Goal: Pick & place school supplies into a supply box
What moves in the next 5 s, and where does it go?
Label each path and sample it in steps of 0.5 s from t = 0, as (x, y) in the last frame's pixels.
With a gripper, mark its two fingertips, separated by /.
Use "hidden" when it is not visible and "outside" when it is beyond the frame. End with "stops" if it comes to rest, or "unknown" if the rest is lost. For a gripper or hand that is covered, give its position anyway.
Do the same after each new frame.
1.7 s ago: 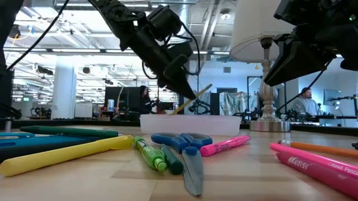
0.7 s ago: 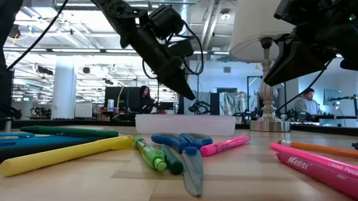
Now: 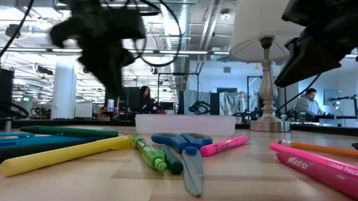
orange pencil with eraser: (326, 150) (326, 150) (326, 150) (326, 150) (326, 150) (326, 150) (321, 152) (318, 153) (323, 152) (333, 150) (342, 147)
pink colored pencil: (318, 159) (318, 159) (318, 159) (318, 159) (318, 159) (318, 159) (317, 159) (315, 159) (314, 157) (310, 155) (307, 153)
robot's left gripper: (121, 96)/(118, 96) (85, 101)/(80, 100) (99, 75)/(95, 71) (91, 96)/(85, 94) (101, 96)/(98, 100) (103, 92)/(101, 96) (103, 93)/(101, 96) (102, 93)/(101, 97) (102, 93)/(101, 96) (102, 93)/(101, 97) (100, 97)/(98, 100)
robot's right gripper: (278, 85)/(276, 85) (274, 87)/(271, 87) (266, 104)/(263, 103) (268, 98)/(265, 98) (294, 90)/(293, 94) outside/(345, 136) outside outside (322, 139)/(307, 134) (281, 130)/(271, 126) (274, 159)/(265, 154)

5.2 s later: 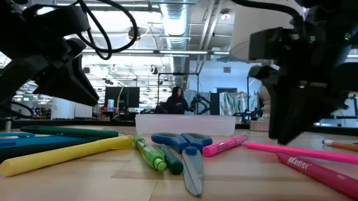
robot's right gripper: (278, 142)/(271, 138) (338, 131)/(326, 128) outside outside outside outside outside outside outside outside (346, 150)/(344, 149)

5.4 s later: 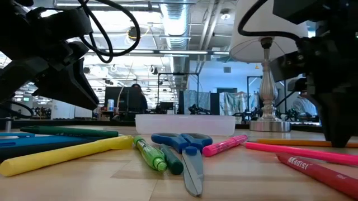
translucent plastic supply box: (186, 125) (186, 125) (186, 125) (186, 125) (186, 125) (186, 125) (187, 125) (190, 125) (192, 125) stops
orange pencil with eraser: (313, 143) (314, 142) (315, 141) (306, 136) (257, 114) (208, 92) hidden hidden hidden hidden hidden
robot's left gripper: (97, 104)/(95, 107) (97, 104)/(95, 107) (97, 104)/(95, 107) (98, 104)/(95, 107) (97, 104)/(95, 108) (96, 105)/(94, 108) (92, 109)/(90, 112) (93, 108)/(90, 112) (93, 108)/(90, 112) (90, 111)/(87, 114) (94, 107)/(92, 110)
robot's right gripper: (329, 155)/(328, 155) (330, 157)/(325, 155) (332, 155)/(331, 155) (325, 135)/(325, 135) (290, 107)/(290, 107) (211, 89)/(211, 89) (194, 101)/(194, 101) (198, 113)/(198, 112) (198, 113)/(196, 110) (219, 66)/(217, 66) (247, 88)/(241, 86)

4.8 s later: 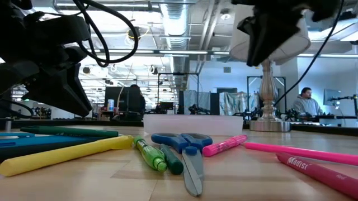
dark green pen: (69, 132) (69, 132) (69, 132) (69, 132) (71, 132) (73, 132) (73, 132) (73, 132) (77, 132) (81, 131) (92, 129)
robot's left gripper: (90, 110)/(87, 114) (94, 106)/(92, 110) (77, 103)/(70, 105) (90, 87)/(83, 88) (92, 104)/(85, 105) (94, 121)/(86, 124) (88, 125)/(76, 129) (83, 128)/(73, 132) (82, 133)/(73, 137) (79, 136)/(77, 137) (93, 130)/(91, 131)
robot's right gripper: (253, 66)/(249, 66) (242, 101)/(237, 99) (238, 98)/(234, 96) (238, 98)/(234, 96) (238, 98)/(234, 96) stops

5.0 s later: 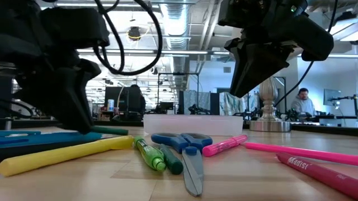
dark green pen: (92, 129) (109, 127) (124, 120) (140, 111) (160, 105) (181, 99) (181, 99) hidden hidden hidden hidden
robot's left gripper: (93, 130)/(91, 131) (109, 128)/(108, 128) (112, 127)/(111, 128) (139, 114)/(139, 114) (170, 96)/(171, 96) (181, 98)/(181, 98) (181, 99)/(181, 100) (172, 108)/(172, 109) (154, 94)/(154, 95) (94, 86)/(91, 87) (83, 91)/(81, 93)
robot's right gripper: (235, 96)/(232, 95) (234, 96)/(230, 94) (232, 95)/(229, 93) (236, 94)/(232, 93) (262, 89)/(257, 87) (275, 82)/(269, 79) (277, 84)/(272, 82) (274, 83)/(269, 81) (274, 83)/(269, 81) (266, 84)/(262, 82) (264, 124)/(258, 122)

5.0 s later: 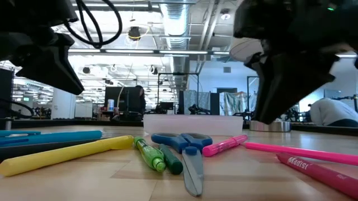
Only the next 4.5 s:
robot's right gripper: (264, 124)/(258, 122) (277, 129)/(273, 129) (322, 132)/(317, 134) outside outside (354, 180)/(352, 178) (343, 165)/(340, 164) (336, 161)/(334, 160) (338, 160)/(337, 160) (339, 160)/(338, 159)

